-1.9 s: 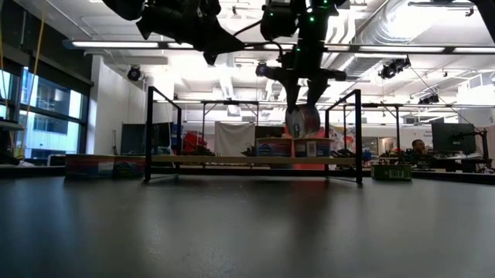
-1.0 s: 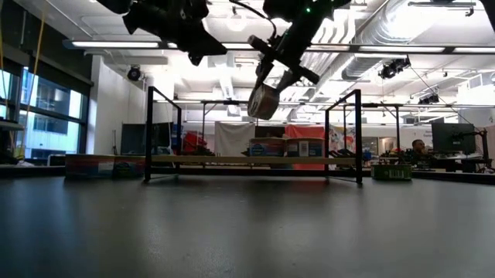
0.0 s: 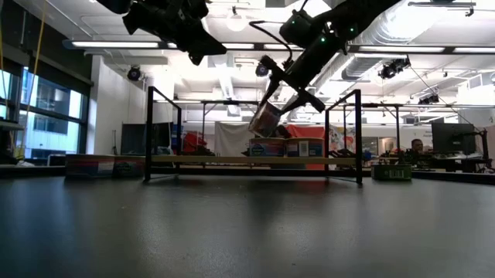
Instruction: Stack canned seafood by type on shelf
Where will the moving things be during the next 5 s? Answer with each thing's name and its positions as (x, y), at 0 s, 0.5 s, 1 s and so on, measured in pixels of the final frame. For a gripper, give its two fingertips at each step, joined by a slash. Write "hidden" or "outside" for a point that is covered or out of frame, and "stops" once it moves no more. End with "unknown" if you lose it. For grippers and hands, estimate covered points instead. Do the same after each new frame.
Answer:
blue and pink seafood can: (265, 120) (264, 120) (261, 120) (254, 120) (249, 120) (251, 121) (253, 122) (256, 123) (258, 124) (261, 128) (261, 128)
left gripper: (227, 50)/(226, 52) (226, 51)/(225, 53) (225, 53)/(224, 55) (225, 56)/(224, 57) (225, 56)/(224, 57) (225, 56)/(224, 58) (225, 57)/(223, 58) (224, 57)/(222, 59) stops
right gripper: (258, 110)/(277, 116) (258, 108)/(276, 117) (256, 106)/(273, 118) (250, 105)/(267, 117) (246, 106)/(261, 120) (248, 107)/(263, 123) (249, 109)/(266, 126) (250, 110)/(271, 128) (251, 110)/(275, 130) (256, 112)/(281, 130) (262, 99)/(286, 118)

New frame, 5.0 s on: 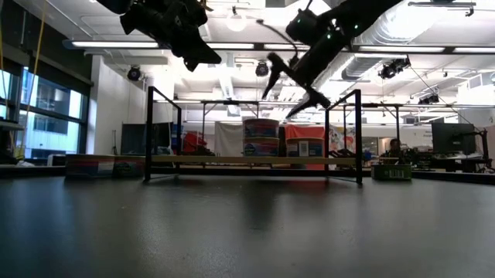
blue and orange seafood can: (90, 166) (90, 166) (90, 166) (90, 166) (94, 166) (98, 167) (137, 169) (201, 171) (234, 171) stops
left gripper: (221, 60)/(220, 62) (201, 54)/(193, 55) (143, 64)/(128, 65) (81, 140)/(79, 131) (89, 156)/(87, 148) (93, 160)/(89, 157) (132, 159)/(128, 156) (193, 110)/(189, 111) (218, 99)/(216, 102) (219, 145)/(216, 147) (219, 155)/(216, 156)
right gripper: (262, 99)/(286, 118) (255, 38)/(263, 69) (258, 12)/(253, 43) (282, 55)/(285, 60) (287, 55)/(290, 58) (295, 47)/(299, 51) (330, 61)/(335, 64) (315, 96)/(321, 100) (291, 136)/(298, 140) (277, 167)/(283, 169) (266, 153)/(270, 154)

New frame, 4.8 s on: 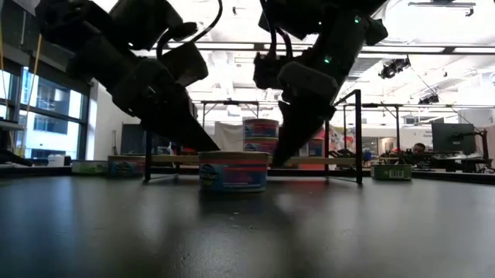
blue and orange seafood can: (234, 171) (232, 166) (231, 162) (232, 158) (234, 158) stops
left gripper: (225, 158)/(222, 159) (209, 151)/(206, 152) (193, 144)/(190, 146) (181, 125)/(178, 127) (176, 95)/(173, 98) (165, 88)/(162, 91) (159, 86)/(156, 90) stops
right gripper: (271, 165)/(276, 166) (257, 134)/(261, 137) (243, 103)/(247, 108) (230, 79)/(233, 88) (201, 44)/(219, 70) (209, 82)/(233, 97) (214, 98)/(242, 107) (225, 105)/(262, 113) (223, 114)/(262, 122) (220, 131)/(260, 140) (222, 146)/(254, 151)

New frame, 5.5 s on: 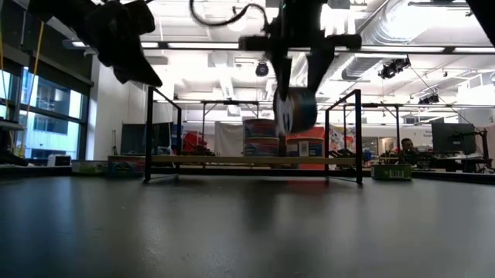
blue and pink seafood can: (261, 128) (261, 128) (261, 128) (261, 128) (261, 128) (261, 128) (260, 128) (256, 128) (248, 128) (242, 128) (243, 128)
blue and pink seafood can: (261, 148) (261, 148) (261, 148) (261, 148) (261, 148) (261, 148) (261, 148) (257, 148) (249, 148) (243, 148) (244, 148)
blue and orange seafood can: (305, 148) (305, 148) (305, 148) (305, 148) (305, 148) (304, 148) (301, 148) (297, 148) (288, 148) (281, 148) (286, 144)
blue and orange seafood can: (295, 110) (312, 84) (329, 92) (345, 100) (361, 108) (342, 125) (334, 122) (329, 121) (319, 120) (311, 120) (314, 125)
wooden shelf with black metal frame: (254, 150) (254, 150) (254, 150) (254, 150) (254, 150) (254, 150) (253, 150) (248, 150) (239, 150) (233, 150) (233, 150)
left gripper: (162, 83)/(159, 86) (183, 51)/(180, 55) (203, 49)/(201, 53) (224, 47)/(222, 51) (244, 45)/(243, 49) (242, 38)/(241, 42) (242, 39)/(241, 44) (244, 43)/(242, 48) (250, 62)/(248, 65) (247, 111)/(245, 113) (245, 131)/(242, 132)
right gripper: (282, 100)/(310, 97) (305, 76)/(326, 74) (322, 83)/(343, 85) (339, 91)/(360, 95) (357, 98)/(377, 106) (339, 112)/(358, 126) (325, 111)/(349, 126) (320, 111)/(344, 125) (313, 110)/(335, 125) (309, 109)/(328, 126) (314, 112)/(329, 130)

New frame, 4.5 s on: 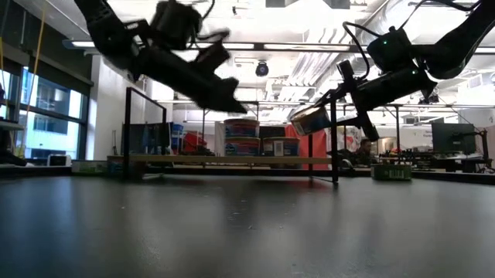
blue and orange seafood can: (281, 148) (286, 144) (291, 140) (289, 142) (285, 146) stops
blue and orange seafood can: (311, 120) (314, 125) (318, 129) (321, 127) (324, 123) (321, 121) (317, 120) (315, 124) (333, 124) (353, 91) (321, 87)
left gripper: (247, 111)/(245, 113) (245, 131)/(242, 132) (242, 150)/(239, 151) (241, 154)/(238, 155) (241, 154)/(238, 155) (242, 154)/(239, 155) (243, 154)/(240, 155) (244, 154)/(241, 155) (245, 154)/(242, 155) (244, 153)/(241, 154) (244, 132)/(241, 134)
right gripper: (309, 109)/(328, 126) (314, 112)/(329, 130) (320, 116)/(330, 134) (324, 114)/(332, 133) (328, 111)/(334, 131) (325, 109)/(332, 129) (322, 108)/(329, 128) (317, 111)/(326, 132) (340, 109)/(345, 130) (360, 80)/(365, 97) (322, 75)/(335, 90)

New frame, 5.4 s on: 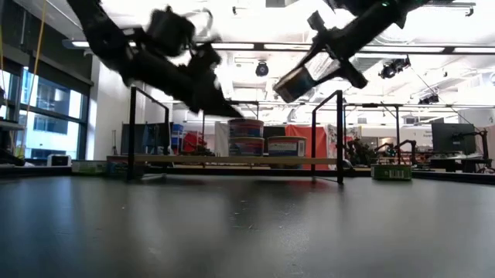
blue and orange seafood can: (295, 84) (284, 111) (280, 117) (288, 96) (281, 99) (276, 119) (276, 119) (281, 118) stops
left gripper: (244, 116)/(241, 117) (239, 80)/(237, 83) (238, 73)/(236, 76) (238, 71)/(236, 75) (238, 66)/(236, 71) (236, 67)/(234, 72) (236, 69)/(234, 73) (236, 69)/(234, 74) (238, 68)/(235, 73) stops
right gripper: (292, 71)/(311, 85) (279, 97)/(297, 109) (275, 103)/(294, 114) (285, 84)/(302, 90) (280, 87)/(296, 93) (273, 107)/(291, 114) (274, 107)/(292, 113) (271, 107)/(295, 112) (272, 92)/(293, 100) (273, 78)/(292, 88) (274, 66)/(291, 79)

